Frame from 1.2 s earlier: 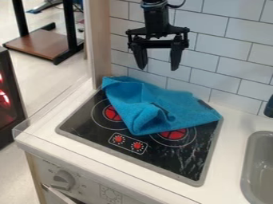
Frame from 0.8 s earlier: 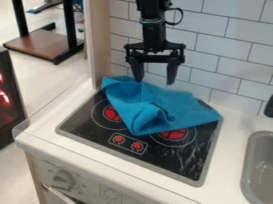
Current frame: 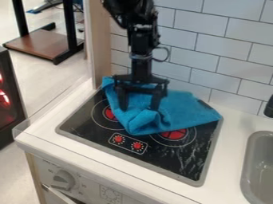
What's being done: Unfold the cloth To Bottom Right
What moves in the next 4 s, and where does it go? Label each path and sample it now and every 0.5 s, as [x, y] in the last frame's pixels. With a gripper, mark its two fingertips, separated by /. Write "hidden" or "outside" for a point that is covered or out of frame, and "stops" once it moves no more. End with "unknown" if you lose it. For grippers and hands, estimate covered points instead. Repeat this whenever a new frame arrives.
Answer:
blue cloth: [155, 106] [155, 106] [155, 107] [158, 109] [166, 120] [172, 130] [171, 137] [170, 139] [170, 139]
black robot gripper: [124, 111]/[154, 112] [124, 117]/[154, 118] [124, 119]/[154, 120] [128, 123]/[159, 125] [137, 137]/[169, 141] [144, 152]/[178, 157] [143, 161]/[179, 165] [148, 149]/[184, 153] [157, 124]/[194, 128]

